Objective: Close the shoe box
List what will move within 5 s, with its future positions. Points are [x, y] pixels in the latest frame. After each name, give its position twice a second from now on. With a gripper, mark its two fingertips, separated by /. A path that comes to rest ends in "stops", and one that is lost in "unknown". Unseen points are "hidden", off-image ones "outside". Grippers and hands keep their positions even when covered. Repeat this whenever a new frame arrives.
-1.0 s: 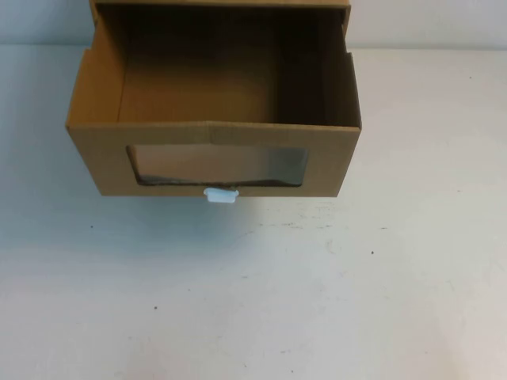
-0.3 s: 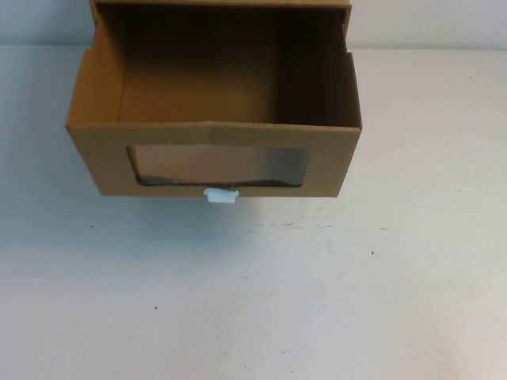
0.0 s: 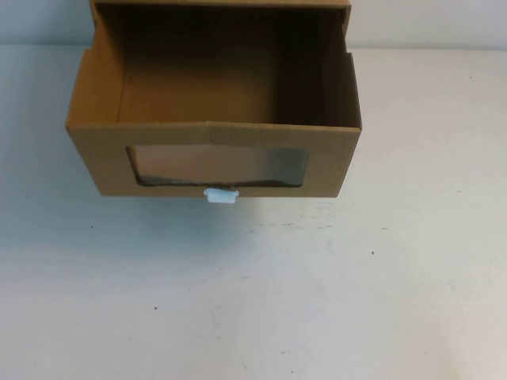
brown cardboard shoe box drawer: [215, 105] [215, 105] [215, 105] [215, 105] [215, 105] [215, 105] [215, 105] [216, 106] [218, 105] [220, 90] [221, 76]
right gripper: outside outside outside outside outside outside [440, 199]/[441, 218] [223, 179]/[225, 197] [190, 139]/[188, 159] [207, 100]/[208, 115] [207, 48]/[207, 62]

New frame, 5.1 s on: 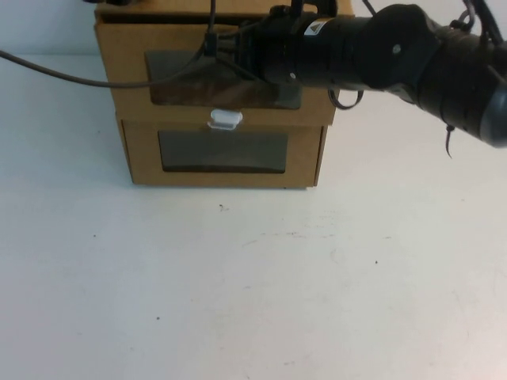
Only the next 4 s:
brown cardboard shoe box drawer: [222, 73] [220, 60] [220, 55] [220, 51] stops
right gripper: [207, 37]/[207, 51] [200, 18]/[200, 32] [276, 39]/[279, 55] [336, 55]/[341, 74] outside [495, 351]/[501, 362] outside outside outside

